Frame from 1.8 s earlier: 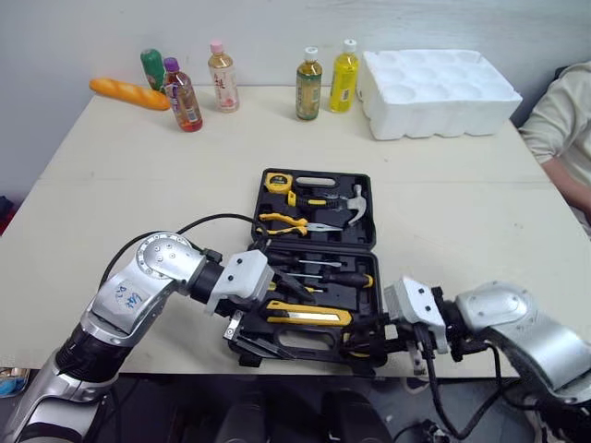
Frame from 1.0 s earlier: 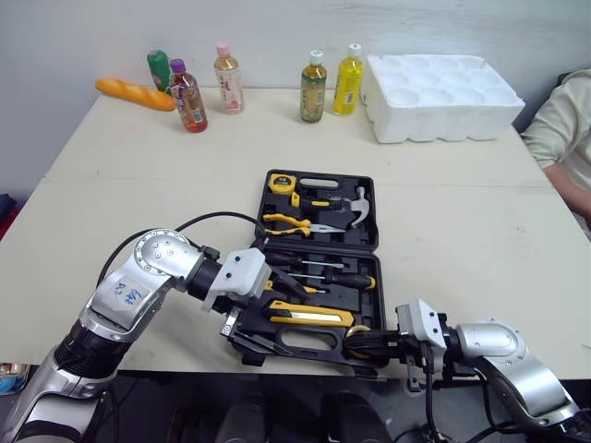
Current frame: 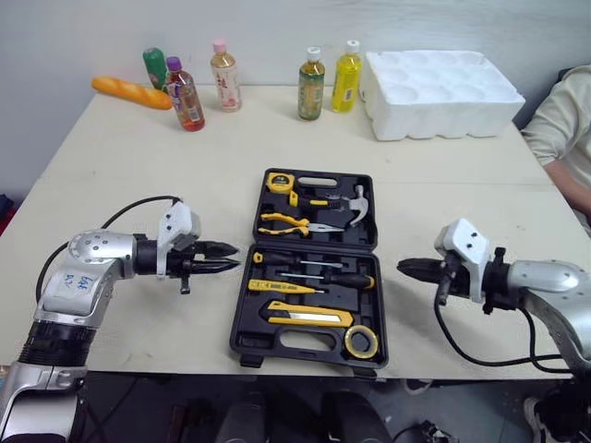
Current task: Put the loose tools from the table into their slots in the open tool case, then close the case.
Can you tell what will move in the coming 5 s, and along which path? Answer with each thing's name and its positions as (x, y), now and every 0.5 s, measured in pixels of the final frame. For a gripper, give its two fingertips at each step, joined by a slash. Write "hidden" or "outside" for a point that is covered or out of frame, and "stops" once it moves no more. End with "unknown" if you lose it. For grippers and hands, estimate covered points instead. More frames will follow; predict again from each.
black plastic tool case: (311, 272) (312, 272) (317, 273) (315, 272) (311, 269) (313, 268) (315, 256) (317, 214) (314, 225) (316, 261) (317, 263)
yellow and black tape roll: (361, 341) (362, 340) (368, 340) (366, 338) (363, 336) (365, 334) (368, 327) (364, 295) (356, 290) (359, 294) hidden
left gripper: (238, 249)/(240, 263) (250, 243)/(249, 252) (258, 242)/(256, 249) (232, 216)/(250, 230) (262, 219)/(261, 225) (265, 220)/(261, 225) (263, 213)/(261, 220) (255, 187)/(257, 195) (223, 205)/(237, 223) (159, 262)/(182, 288) (165, 237)/(178, 253)
right gripper: (398, 263)/(397, 268) (381, 252)/(381, 257) (376, 248)/(377, 253) (403, 222)/(385, 245) (363, 218)/(363, 223) (365, 217)/(366, 223) (366, 210)/(366, 217) (372, 184)/(370, 194) (386, 202)/(376, 223) (433, 266)/(422, 314) (443, 309)/(439, 338)

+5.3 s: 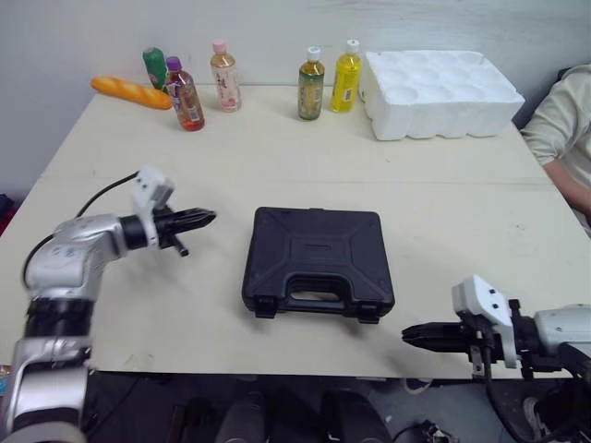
black plastic tool case: (319, 262) (320, 261) (331, 265) (335, 271) (340, 274) (342, 275) (339, 274) stops
left gripper: (215, 212)/(216, 216) (266, 195)/(267, 197) (267, 227)/(266, 232) (264, 236)/(264, 239) (334, 221)/(334, 225) (392, 233)/(391, 237) (401, 250)/(399, 255) (402, 254)/(400, 259) (395, 258)/(392, 262) (340, 299)/(337, 303) (330, 309)/(326, 313)
right gripper: (402, 332)/(403, 339) (379, 323)/(379, 329) (404, 281)/(404, 286) (419, 281)/(419, 285) (424, 281)/(424, 285) (418, 283)/(417, 288) (411, 282)/(410, 286) (406, 275)/(405, 279) (407, 279)/(407, 283) (384, 340)/(384, 346) (360, 345)/(359, 351)

